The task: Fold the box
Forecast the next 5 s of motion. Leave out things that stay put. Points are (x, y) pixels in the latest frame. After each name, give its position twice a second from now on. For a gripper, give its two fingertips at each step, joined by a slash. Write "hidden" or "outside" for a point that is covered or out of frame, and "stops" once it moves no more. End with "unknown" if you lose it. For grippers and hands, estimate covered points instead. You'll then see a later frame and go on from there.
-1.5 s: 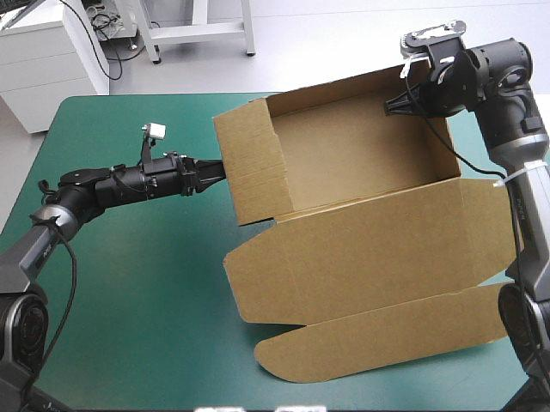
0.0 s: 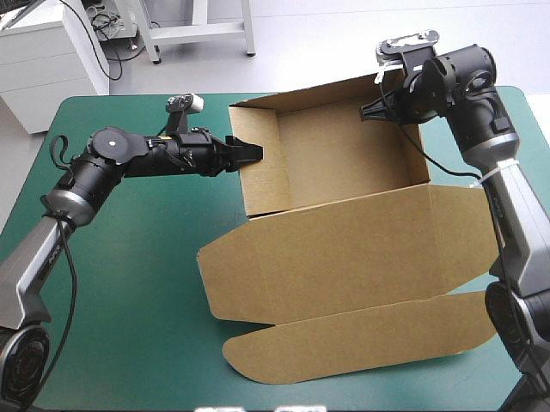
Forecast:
brown cardboard box: (343, 233) (320, 242) (308, 252) (305, 258) (305, 258) (306, 260) (318, 255) stops
left gripper: (262, 156)/(261, 149) (239, 164)/(236, 161) (233, 173)/(228, 172) (237, 182)/(231, 180) (245, 183)/(225, 179) (252, 182)/(223, 176) (267, 173)/(237, 167) (218, 200)/(196, 194) (163, 230)/(150, 224) (108, 260)/(104, 255) (109, 301)/(105, 296)
right gripper: (400, 124)/(405, 123) (373, 136)/(379, 135) (360, 151)/(365, 151) (361, 172)/(366, 171) (359, 176)/(371, 173) (346, 178)/(379, 172) (356, 158)/(391, 153) (363, 151)/(397, 146) (369, 145)/(403, 140) (374, 139)/(409, 134) (375, 157)/(394, 154)

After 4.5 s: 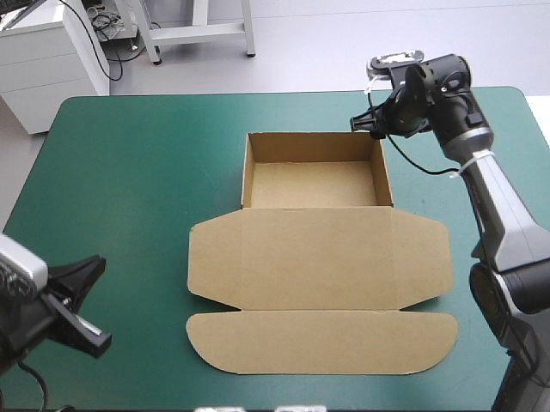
brown cardboard box: (319, 254) (320, 254) (334, 250) (407, 234) (480, 236) stops
left gripper: (105, 262)/(101, 257) (110, 304)/(105, 299) (113, 338)/(108, 334) stops
right gripper: (375, 138)/(409, 134) (375, 158)/(393, 155) (390, 173)/(396, 172) (460, 168)/(466, 168) outside outside outside (524, 142)/(544, 142) (489, 253)/(528, 245) (475, 325)/(507, 317) (485, 326)/(492, 324)

